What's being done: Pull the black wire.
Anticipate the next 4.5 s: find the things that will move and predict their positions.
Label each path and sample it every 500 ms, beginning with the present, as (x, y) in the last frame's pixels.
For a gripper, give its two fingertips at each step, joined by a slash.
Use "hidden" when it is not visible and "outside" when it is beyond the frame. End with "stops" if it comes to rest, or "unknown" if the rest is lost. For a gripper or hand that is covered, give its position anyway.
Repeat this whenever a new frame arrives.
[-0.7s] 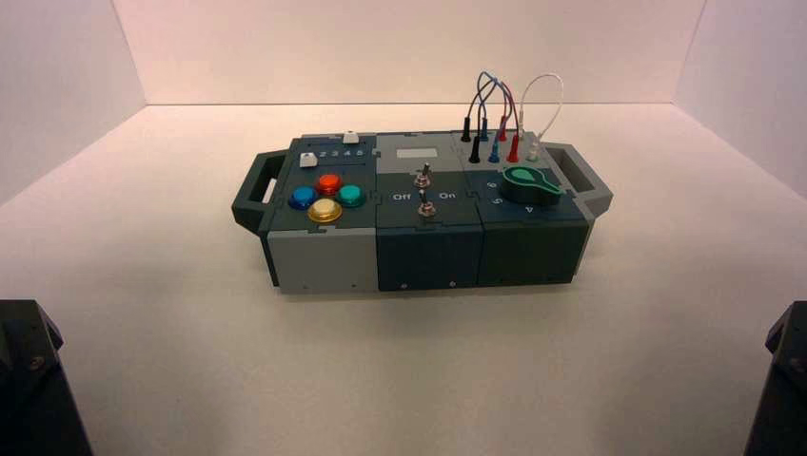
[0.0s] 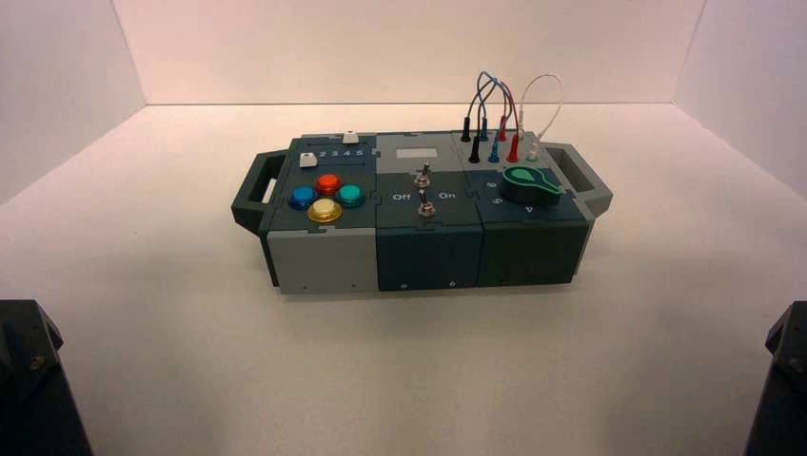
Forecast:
robot's left gripper: outside outside (233, 29)/(233, 29) (287, 61)/(287, 61) (294, 63)/(294, 63) (294, 57)/(294, 57) (293, 50)/(293, 50) (291, 37)/(291, 37) stops
robot's right gripper: outside (624, 23)/(633, 22) (571, 61)/(593, 60) (493, 110)/(563, 105) (439, 149)/(505, 138) (447, 148)/(510, 139) (441, 143)/(500, 136) (466, 151)/(478, 149) (467, 146)/(480, 144) (469, 116)/(482, 115)

